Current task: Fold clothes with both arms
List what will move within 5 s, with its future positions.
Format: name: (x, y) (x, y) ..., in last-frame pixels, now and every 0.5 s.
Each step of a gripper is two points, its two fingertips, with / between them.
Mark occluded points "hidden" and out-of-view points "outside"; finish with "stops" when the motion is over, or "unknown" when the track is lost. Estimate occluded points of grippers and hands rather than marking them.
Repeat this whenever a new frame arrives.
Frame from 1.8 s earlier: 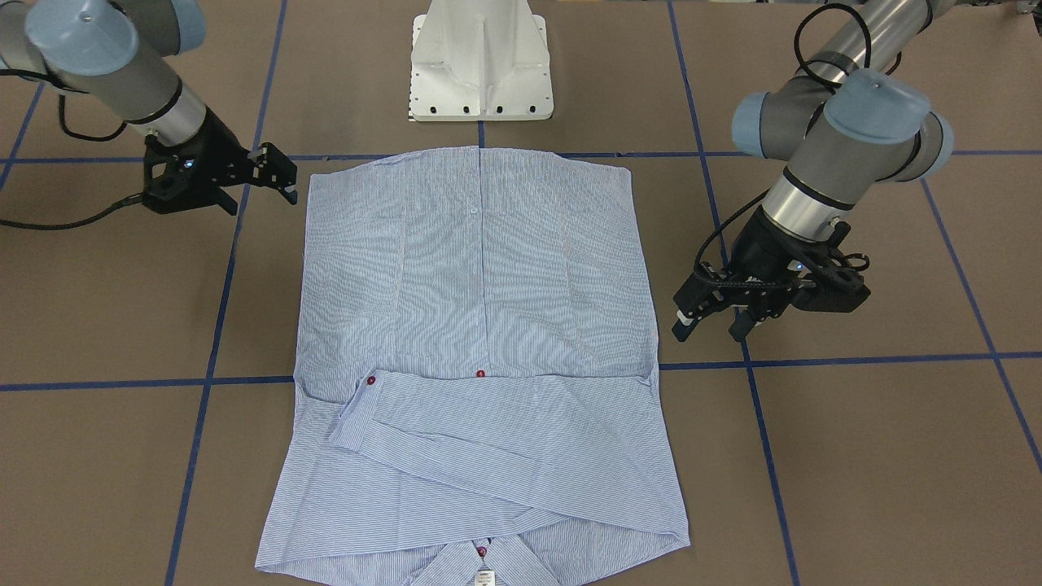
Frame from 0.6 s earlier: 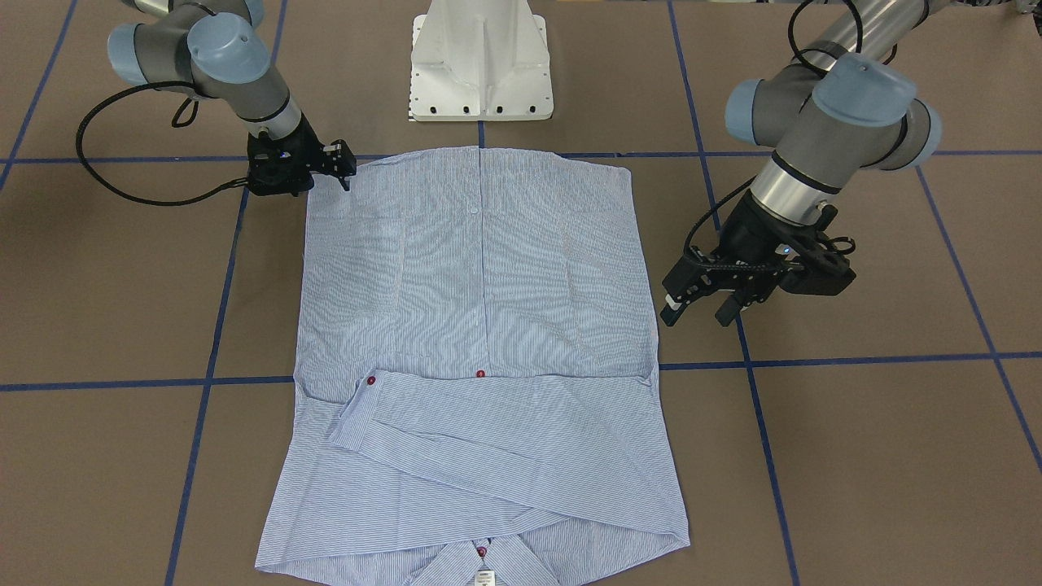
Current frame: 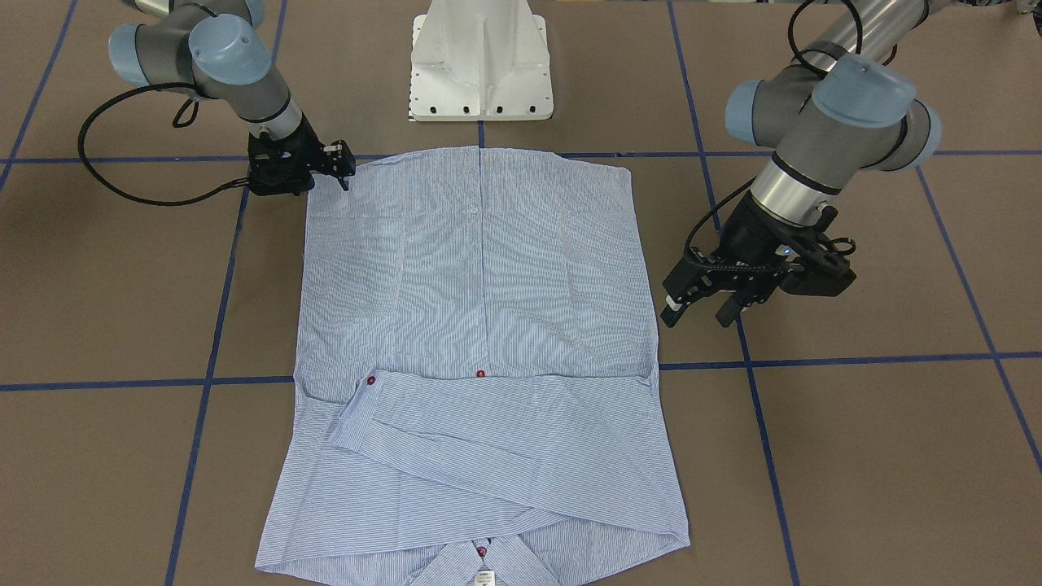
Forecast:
robot's left gripper: (718, 324)/(667, 324) (717, 325)/(667, 324) (718, 325)/(667, 324) (716, 327)/(667, 326) (714, 328)/(667, 327) (706, 296)/(662, 295) (663, 229)/(624, 232) (637, 206)/(597, 214) (627, 193)/(587, 202) (633, 187)/(593, 197) (636, 184)/(597, 194)
robot's right gripper: (346, 188)/(301, 193) (345, 188)/(302, 192) (343, 187)/(306, 191) (337, 187)/(317, 190) (333, 185)/(332, 185) stops

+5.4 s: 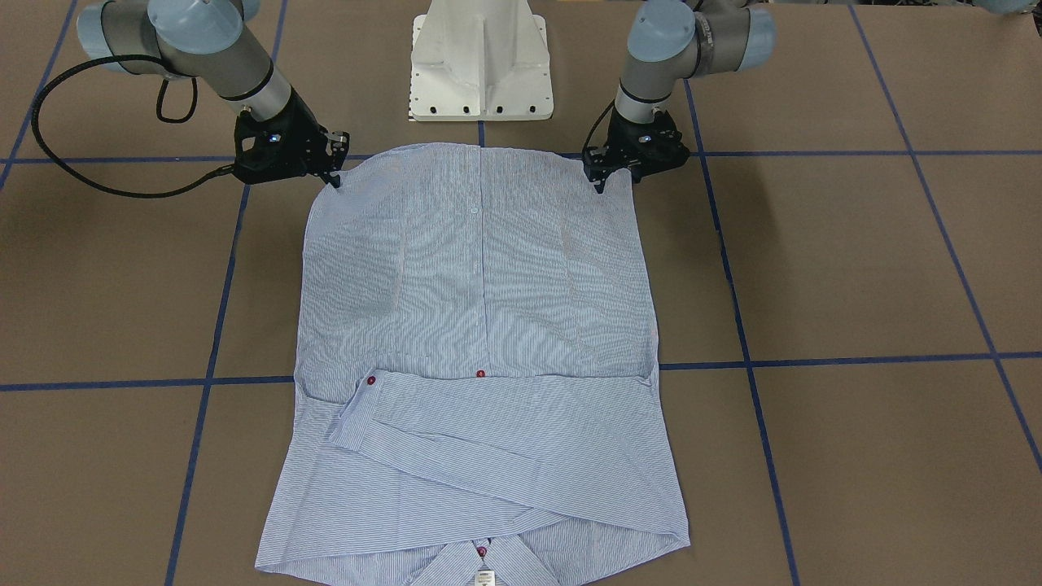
light blue striped shirt: (477, 378) (478, 376) (478, 374) (479, 373) (478, 369) (477, 358) (475, 336) (472, 313) stops
robot's left gripper: (633, 182)/(597, 191) (628, 182)/(599, 189) (625, 182)/(600, 189) (616, 177)/(605, 180) (610, 175)/(610, 176) (608, 147)/(607, 147) (599, 102)/(599, 102) (610, 88)/(609, 88) stops
robot's right gripper: (337, 185)/(336, 185) (336, 186)/(335, 186) (333, 187)/(333, 187) (332, 187)/(331, 187) (331, 187)/(330, 187) (325, 172)/(325, 172) (308, 127)/(308, 127) (298, 98)/(297, 98) (288, 115)/(287, 115) (283, 125)/(282, 125) (280, 131)/(279, 131)

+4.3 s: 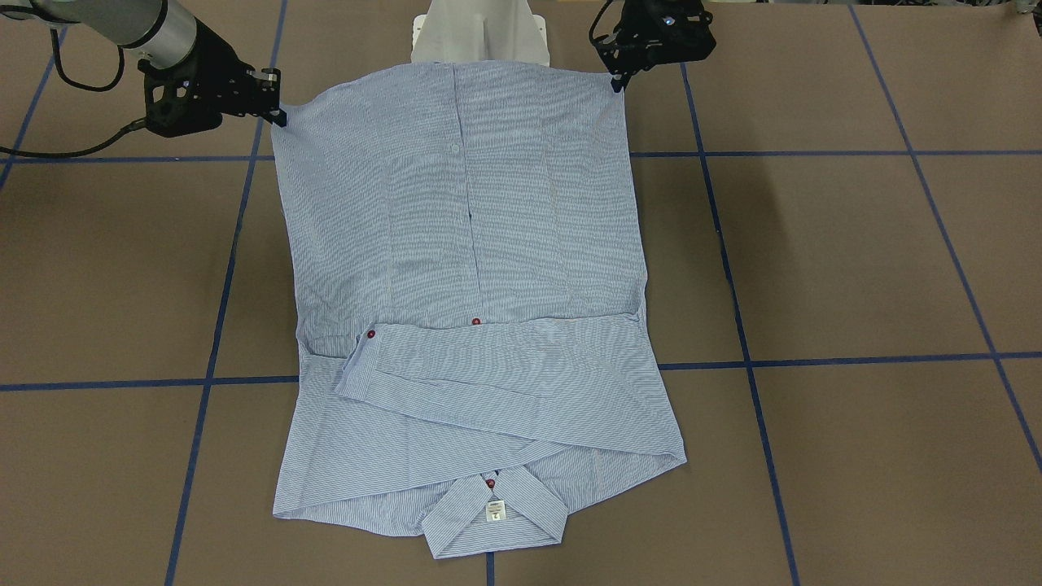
light blue striped shirt: (471, 308) (470, 312) (469, 316) (470, 319) (472, 323) (474, 334) (476, 362) (478, 390) (479, 404) stops
robot's left gripper: (615, 91)/(615, 91) (615, 91)/(615, 91) (616, 91)/(615, 91) (612, 90)/(612, 90) (606, 95)/(605, 95) (620, 134)/(619, 134) (632, 203)/(632, 203) (670, 265)/(670, 265) (667, 321)/(667, 321) (694, 351)/(693, 351) (692, 397)/(691, 397)
robot's right gripper: (284, 122)/(284, 123) (282, 127)/(281, 127) (276, 136)/(276, 136) (275, 138)/(274, 138) (285, 159)/(285, 159) (279, 203)/(278, 203) (273, 266)/(273, 266) (271, 325)/(270, 325) (289, 377)/(288, 377) (283, 412)/(282, 412) (273, 444)/(272, 443)

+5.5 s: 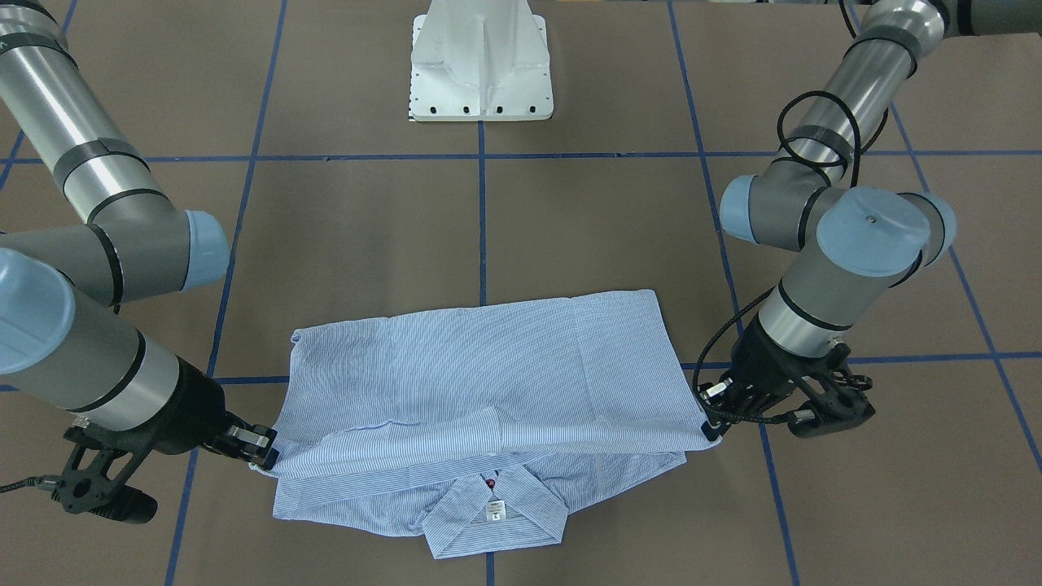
light blue striped shirt: (485, 415) (485, 416) (485, 417) (484, 417) (484, 417) (484, 417) (484, 417) (484, 417) (483, 417) (443, 373) (414, 325)
robot's left gripper: (709, 436)/(708, 436) (704, 450)/(704, 450) (693, 447)/(692, 447) (709, 438)/(675, 443) (719, 420)/(662, 427) (717, 412)/(661, 417) stops
robot's right gripper: (272, 460)/(271, 460) (274, 467)/(273, 466) (285, 465)/(284, 465) (302, 464)/(268, 457) (308, 431)/(248, 423) (324, 374)/(268, 371) (336, 348)/(282, 346) (330, 344)/(302, 343) (321, 331)/(320, 331) (298, 245)/(297, 245) (281, 135)/(281, 135)

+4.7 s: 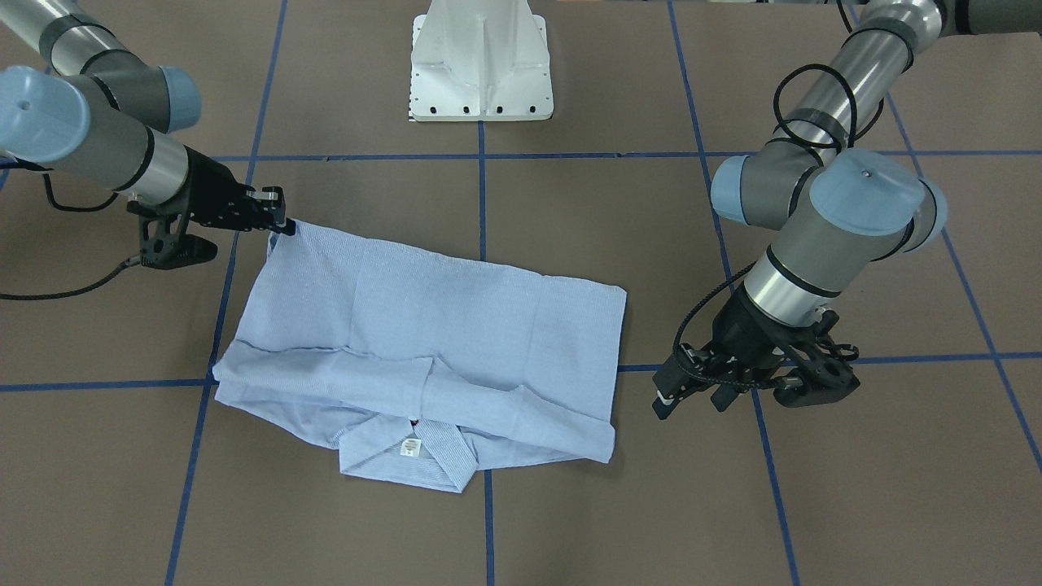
light blue striped shirt: (428, 356) (406, 305) (384, 254) (362, 203) (361, 202) (361, 202) (361, 202) (364, 205) (388, 239) (410, 273) (425, 306)
robot's left gripper: (714, 407)/(660, 413) (714, 405)/(660, 410) (713, 395)/(659, 399) (648, 320)/(596, 314) (556, 229)/(511, 226) (541, 227)/(502, 228) (541, 238)/(507, 240) (521, 237)/(518, 237) (536, 269)/(535, 269) (557, 389)/(556, 389) (551, 454)/(549, 454)
robot's right gripper: (287, 204)/(286, 205) (287, 98)/(287, 98) (313, 42)/(312, 42) (339, 88)/(306, 96) (338, 145)/(290, 158) (339, 154)/(290, 168) (339, 156)/(290, 170) (337, 158)/(289, 171) (334, 161)/(285, 174) (335, 172)/(285, 186) (341, 184)/(290, 198)

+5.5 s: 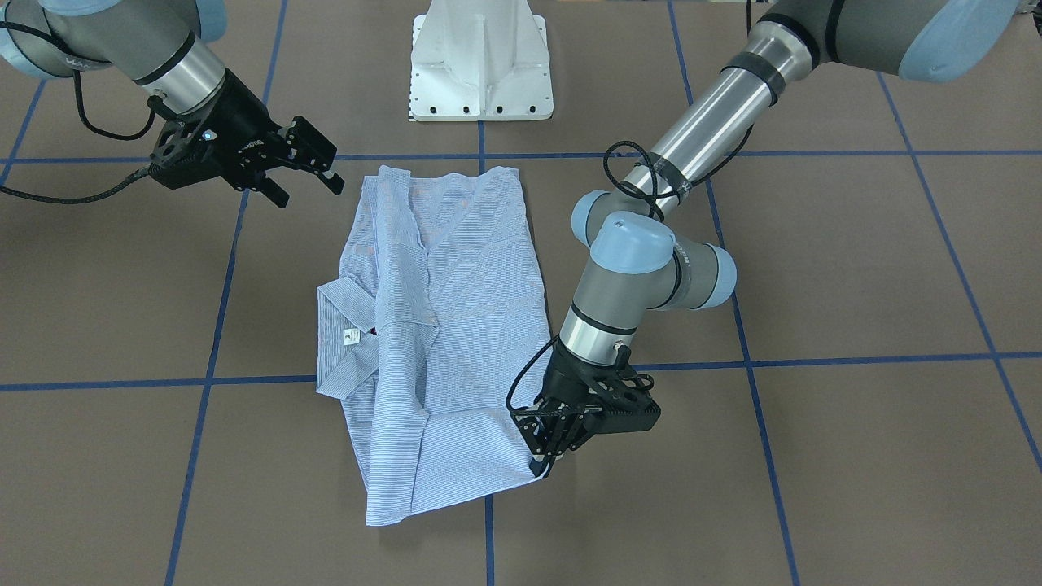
robot's left gripper: (538, 474)/(536, 474) (534, 478)/(532, 478) (532, 482)/(522, 483) (564, 479)/(510, 482) (647, 456)/(587, 453) (705, 413)/(651, 405) (718, 404)/(665, 398) (719, 404)/(667, 398) (718, 404)/(666, 398) stops
robot's right gripper: (340, 190)/(289, 204) (341, 195)/(290, 208) (351, 200)/(300, 213) (362, 215)/(310, 228) (395, 248)/(336, 259) (420, 287)/(357, 295) (438, 309)/(376, 315) (446, 321)/(387, 326) (424, 322)/(366, 326) (392, 324)/(334, 330) (330, 318)/(268, 325)

